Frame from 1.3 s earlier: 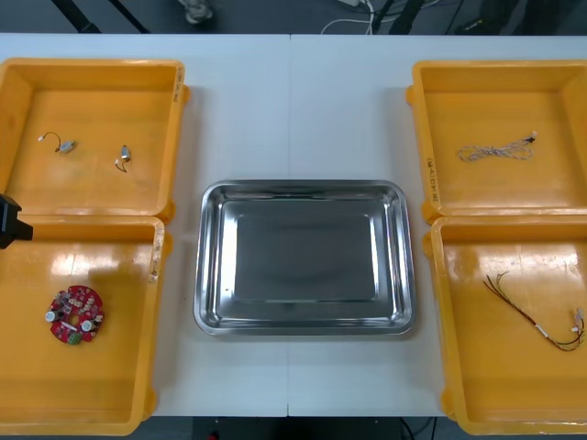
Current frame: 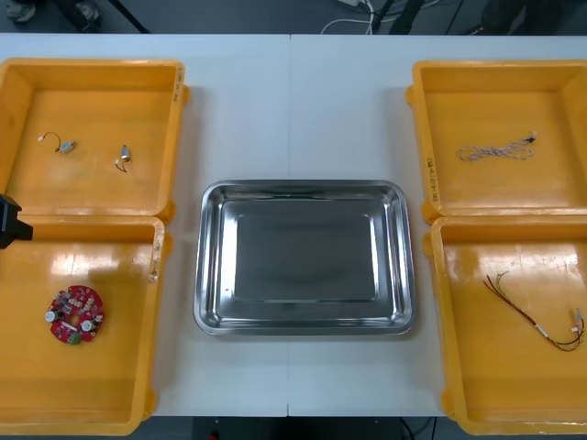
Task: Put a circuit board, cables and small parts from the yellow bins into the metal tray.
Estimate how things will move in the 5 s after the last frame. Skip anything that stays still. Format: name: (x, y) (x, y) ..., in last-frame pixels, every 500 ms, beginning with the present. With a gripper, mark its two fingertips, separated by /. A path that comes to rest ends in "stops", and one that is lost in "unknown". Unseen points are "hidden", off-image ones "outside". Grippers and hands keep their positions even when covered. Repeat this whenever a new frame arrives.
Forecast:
robot's left gripper: (32, 235)/outside (32, 235)/outside (32, 235)/outside (32, 235)/outside (32, 235)/outside (32, 235)/outside (32, 235)/outside (32, 235)/outside (21, 244)/outside (27, 252)/outside (37, 283)/(7, 271)
robot's right gripper: outside outside outside outside outside outside outside outside outside (584, 235)/outside (557, 255)/outside

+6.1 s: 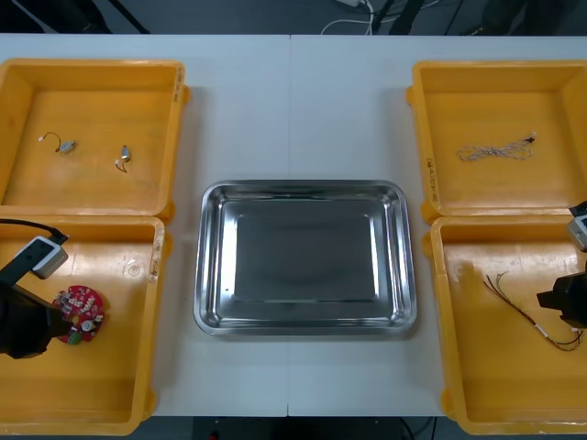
red round circuit board: (74, 314) (74, 314) (74, 314) (76, 315) (77, 315) (61, 312) (44, 295) (75, 272) (127, 261) (175, 261) hidden
multicoloured wire harness: (538, 319) (538, 319) (538, 319) (538, 319) (538, 318) (538, 317) (539, 318) (553, 300) (570, 261) (556, 222) (503, 208)
robot's left gripper: (72, 327)/(46, 313) (86, 341)/(62, 326) (92, 347)/(70, 331) (87, 345)/(74, 335) (81, 341)/(79, 339) (61, 338)/(58, 336) (39, 327)/(37, 325) (66, 293)/(63, 291) (137, 284)/(134, 283) (191, 280)/(188, 279) (222, 282)/(218, 281)
robot's right gripper: (537, 299)/(565, 293) (520, 310)/(546, 302) (528, 316)/(553, 304) (523, 325)/(546, 313) (521, 330)/(541, 320) (532, 326)/(532, 325) (531, 328)/(532, 327) (554, 317)/(555, 316) outside (581, 230)/(581, 230) (505, 216)/(505, 216)

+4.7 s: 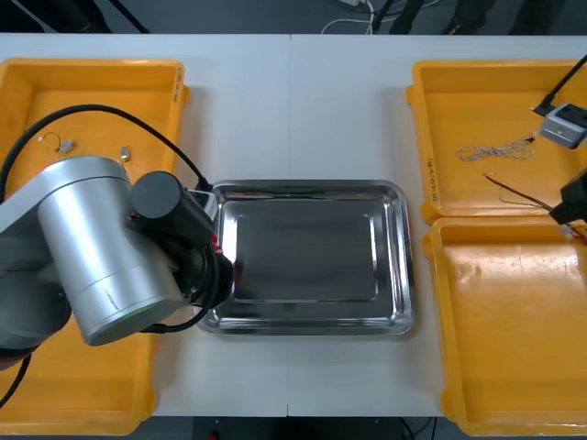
red round circuit board: (193, 261) hidden hidden hidden hidden hidden (249, 284) stops
multicoloured wire harness: (543, 207) (477, 208) (464, 204) (459, 202) (461, 203) (455, 204) (424, 210) (367, 232) (359, 251) (351, 270) (348, 280)
robot's left gripper: (203, 280)/(200, 280) (231, 287)/(228, 286) (258, 302)/(255, 302) (260, 303)/(257, 303) (276, 302)/(247, 301) (271, 293)/(241, 293) (244, 232)/(211, 238) (184, 206)/(151, 202) (147, 175)/(117, 170) (116, 156)/(87, 152) (95, 152)/(72, 140)
robot's right gripper: (553, 218)/(554, 218) (486, 215)/(486, 214) (465, 209)/(465, 209) (469, 209)/(469, 208) (471, 209)/(471, 208) (470, 209)/(470, 208) (429, 216)/(429, 216) (377, 238)/(377, 237) (356, 267)/(356, 267) (358, 279)/(358, 278) (358, 286)/(358, 285)

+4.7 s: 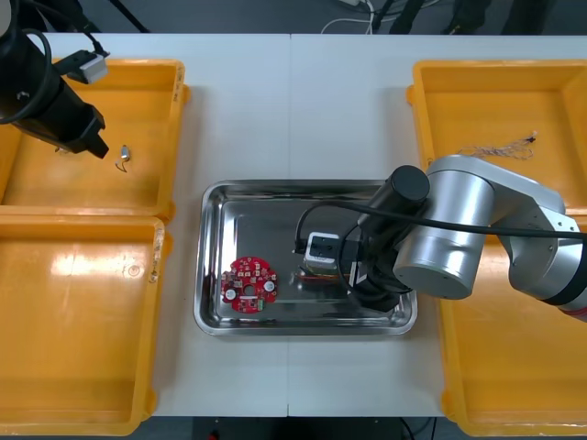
robot's left gripper: (104, 154)/(78, 145) (89, 151)/(65, 140) (76, 148)/(60, 128) (69, 147)/(52, 129) (62, 146)/(44, 126) (65, 152)/(47, 133) (71, 152)/(52, 134) (74, 150)/(55, 132) (76, 158)/(58, 140) (71, 154)/(67, 150) (76, 156)/(73, 153)
robot's right gripper: (358, 277)/(358, 277) (358, 287)/(358, 286) (359, 295)/(362, 265) (364, 284)/(368, 254) (411, 236)/(422, 209) (459, 168)/(480, 150) (492, 144)/(519, 131) (503, 136)/(530, 128) (485, 126)/(513, 126) (513, 121)/(544, 119) (504, 121)/(533, 128)

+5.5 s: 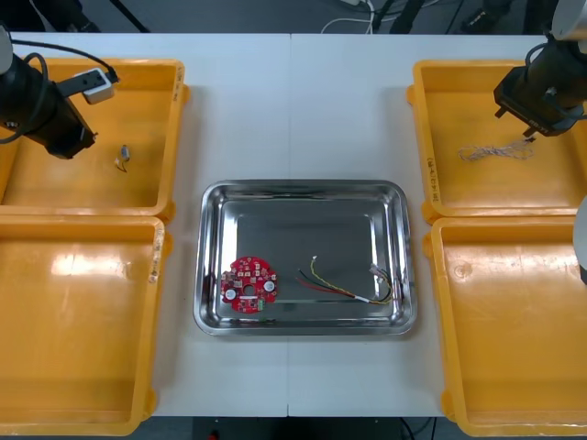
white twisted cable: (497, 149) (497, 149) (497, 149) (497, 149) (497, 149) (497, 149) (496, 150) (496, 150) (499, 146) (510, 136) (517, 128)
robot's left gripper: (90, 143)/(87, 139) (97, 126)/(92, 123) (141, 131)/(135, 128) (210, 175)/(204, 172) (245, 216)/(239, 215) (253, 233)/(248, 232) (253, 237)/(245, 236) (264, 240)/(236, 235) (263, 232)/(235, 229) (248, 198)/(219, 195) (196, 169)/(166, 167)
robot's right gripper: (499, 117)/(523, 134) (494, 126)/(513, 145) (494, 124)/(508, 146) (488, 128)/(499, 151) (485, 140)/(496, 163) (481, 144)/(490, 167) (480, 155)/(481, 157) (480, 155)/(480, 155) (487, 151)/(488, 151) (508, 139)/(508, 139) (524, 114)/(524, 115)

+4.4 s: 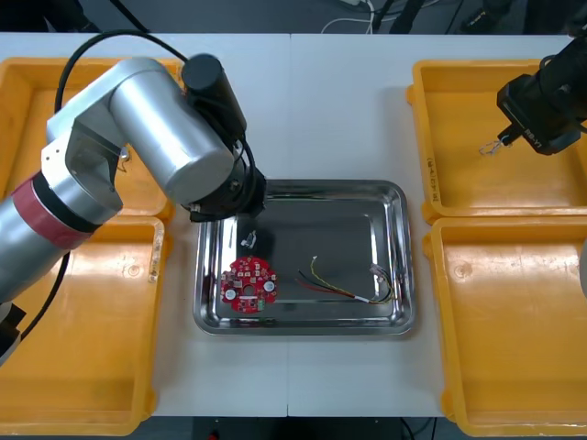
small silver part with wire: (123, 158) hidden (123, 158) (123, 158) (123, 158) (123, 158) (123, 158) (121, 158) (114, 161) (111, 157) (113, 145)
white twisted cable: (509, 137) (516, 130) (489, 125) (460, 119) (411, 139) (380, 154) (353, 166) (331, 177) (329, 188) (332, 202) (335, 207)
robot's left gripper: (252, 204)/(222, 203) (206, 175)/(175, 172) (163, 158)/(134, 153) (139, 144)/(110, 144) (134, 141)/(106, 142) (128, 143)/(101, 144) (134, 151)/(108, 152) (137, 157)/(116, 156) (129, 156)/(124, 156) (125, 157)/(119, 157) (128, 146)/(122, 145)
robot's right gripper: (501, 141)/(502, 142) (526, 121)/(526, 122) (493, 108)/(494, 108) (461, 117)/(461, 117) (414, 139)/(414, 138) (385, 165)/(385, 164) (359, 181)/(359, 180) (340, 177)/(340, 177) (340, 177)/(340, 177) (354, 202)/(354, 202) (350, 202)/(350, 202)

